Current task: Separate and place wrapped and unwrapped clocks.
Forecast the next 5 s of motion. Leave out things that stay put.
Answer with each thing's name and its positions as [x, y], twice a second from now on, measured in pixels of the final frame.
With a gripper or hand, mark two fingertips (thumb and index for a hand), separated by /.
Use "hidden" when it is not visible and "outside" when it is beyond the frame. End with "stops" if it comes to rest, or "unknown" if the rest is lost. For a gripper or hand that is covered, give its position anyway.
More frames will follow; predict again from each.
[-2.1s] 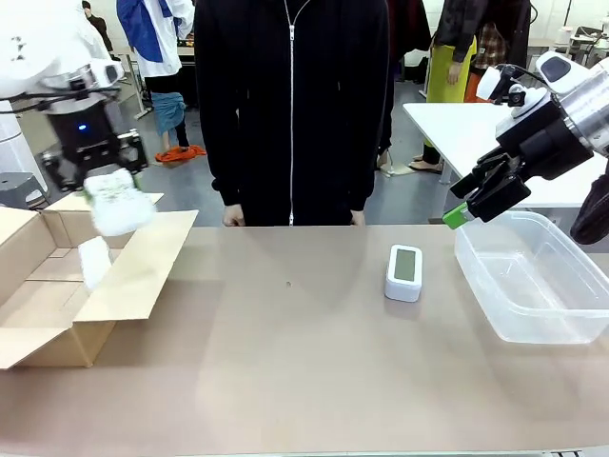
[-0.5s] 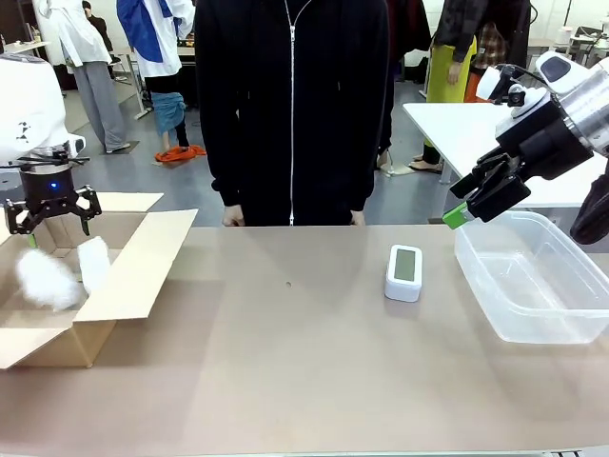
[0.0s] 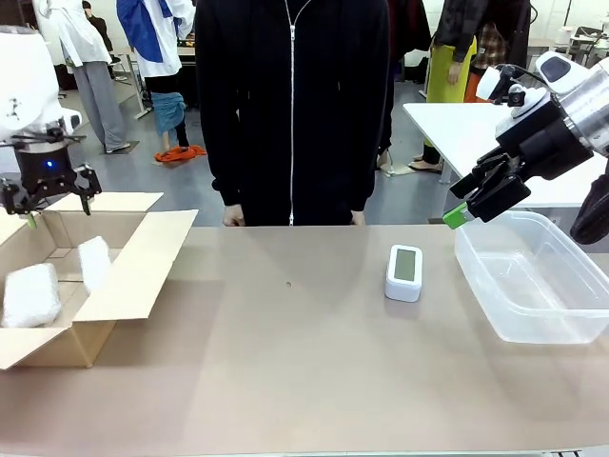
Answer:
robot's left gripper: [84, 213]/[35, 225] [66, 181]/[8, 193] [62, 180]/[1, 191] [63, 179]/[2, 190] [62, 179]/[2, 190] [62, 179]/[2, 190] [63, 178]/[2, 188] [134, 180]/[83, 166] [132, 202]/[118, 180] [133, 228]/[147, 203] [134, 229]/[145, 205]

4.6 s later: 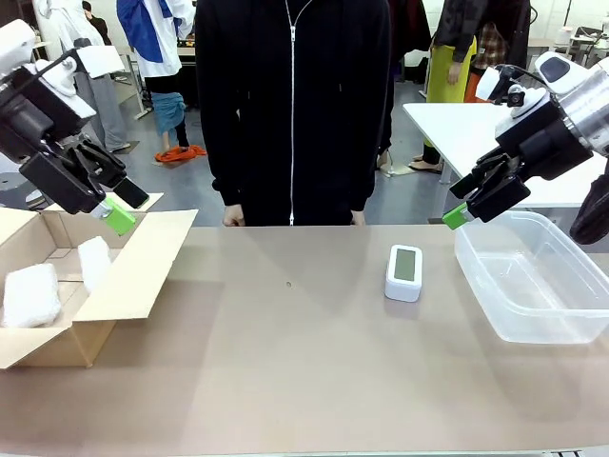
hand on the right: [352, 226]/[359, 229] [360, 224]/[372, 226] [362, 215]/[385, 222] [356, 194]/[397, 216] [355, 190]/[396, 213] [355, 192]/[395, 216] [353, 194]/[391, 219] stops
robot's right gripper: [456, 194]/[448, 223] [456, 194]/[448, 222] [456, 194]/[448, 222] [456, 194]/[448, 222] [456, 194]/[448, 222] [456, 194]/[448, 222] [447, 198]/[426, 214] [428, 215]/[382, 219] [467, 255]/[419, 246] [445, 256]/[401, 244] [439, 273]/[397, 264]

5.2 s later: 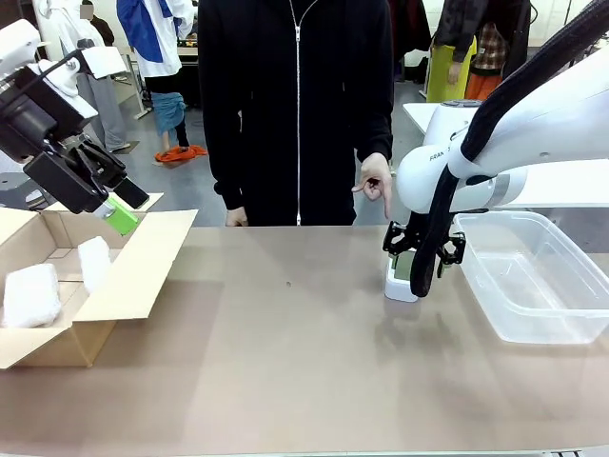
white digital clock: [403, 273] [403, 273] [403, 273] [403, 273] [403, 273] [403, 273] [406, 273] [407, 273] [409, 246] [411, 211] [412, 211]
hand on the right: [352, 189]/[387, 218] [355, 190]/[390, 217] [354, 190]/[390, 216] [354, 190]/[389, 217] [354, 189]/[388, 217] [354, 189]/[388, 217] [353, 190]/[388, 218] [353, 188]/[388, 215] [353, 203]/[376, 220] [353, 223]/[362, 227] [352, 224]/[360, 228]
robot's right gripper: [439, 274]/[396, 266] [435, 272]/[393, 264] [430, 268]/[389, 261] [430, 269]/[389, 262] [429, 268]/[388, 261] [429, 274]/[388, 270] [424, 276]/[390, 273] [413, 277]/[401, 276] [423, 257]/[389, 256] [429, 209]/[390, 210] [431, 208]/[392, 209]

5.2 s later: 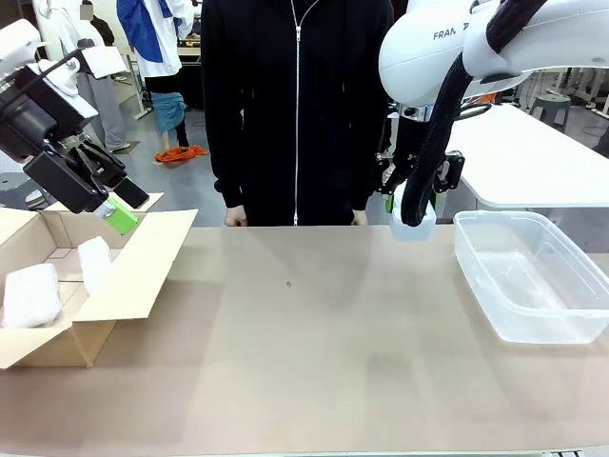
white digital clock: [413, 210] [413, 210] [413, 210] [495, 190] [552, 199] [538, 233] [537, 248] [537, 262] [523, 283] stops
robot's right gripper: [431, 208]/[391, 209] [431, 208]/[391, 209] [431, 208]/[391, 209] [533, 175]/[488, 175] [576, 196]/[538, 194] [560, 232]/[527, 229] [560, 242]/[526, 239] [558, 260]/[525, 258] [567, 260]/[525, 258] [582, 234]/[540, 232] [594, 208]/[551, 208]

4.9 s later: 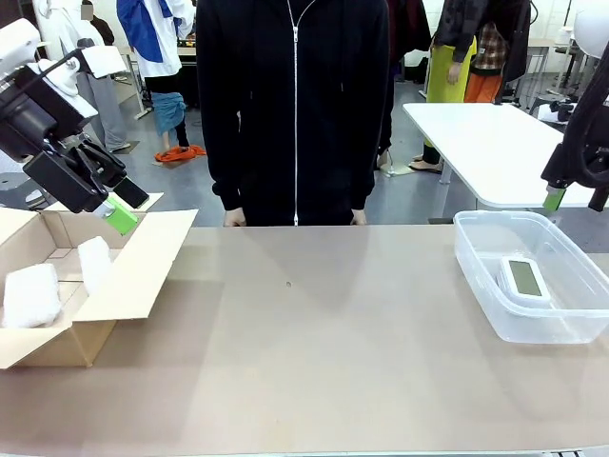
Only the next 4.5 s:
robot's right gripper: [596, 208]/[552, 208] [594, 209]/[550, 209] [594, 209]/[550, 209] [594, 209]/[550, 209] [592, 209]/[549, 209] [494, 214]/[484, 224] [478, 198]/[481, 221] [472, 182]/[471, 206] stops

